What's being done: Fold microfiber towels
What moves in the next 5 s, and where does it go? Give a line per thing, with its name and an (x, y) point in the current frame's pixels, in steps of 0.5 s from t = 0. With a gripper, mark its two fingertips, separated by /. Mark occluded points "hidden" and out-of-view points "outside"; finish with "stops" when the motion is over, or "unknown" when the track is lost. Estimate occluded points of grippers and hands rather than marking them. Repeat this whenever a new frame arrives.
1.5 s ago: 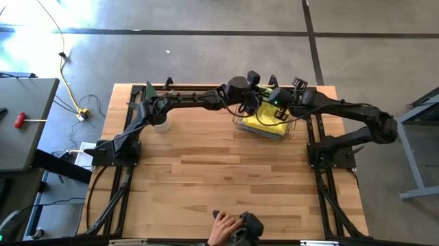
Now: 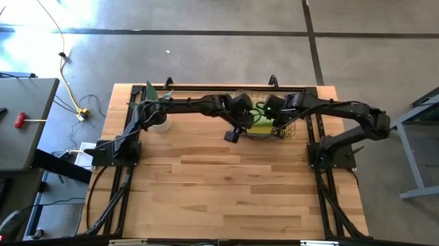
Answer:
robot's left gripper: (248, 126)/(246, 131) (243, 138)/(241, 144) (204, 156)/(203, 163) (178, 160)/(179, 167) (174, 160)/(176, 166) (178, 164)/(180, 169) (179, 158)/(180, 162) (179, 148)/(180, 150) (184, 137)/(184, 139) (183, 130)/(184, 131) (178, 118)/(179, 119)
robot's right gripper: (275, 124)/(277, 119) (269, 123)/(271, 118) (264, 162)/(263, 156) (268, 172)/(266, 167) (273, 170)/(271, 165) stops

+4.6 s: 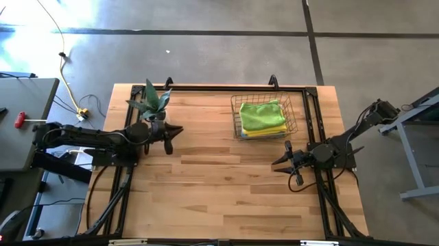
robot's left gripper: (183, 129)/(184, 130) (178, 118)/(179, 119) (177, 117)/(178, 119) (172, 110)/(173, 111) (165, 105)/(166, 106) (155, 98)/(156, 99) (150, 96)/(151, 97) stops
robot's right gripper: (273, 170)/(272, 165) (274, 170)/(272, 164) (276, 160)/(275, 155) (279, 134)/(279, 129) (281, 117)/(283, 113) (286, 108)/(289, 105) (292, 101)/(296, 99) stops

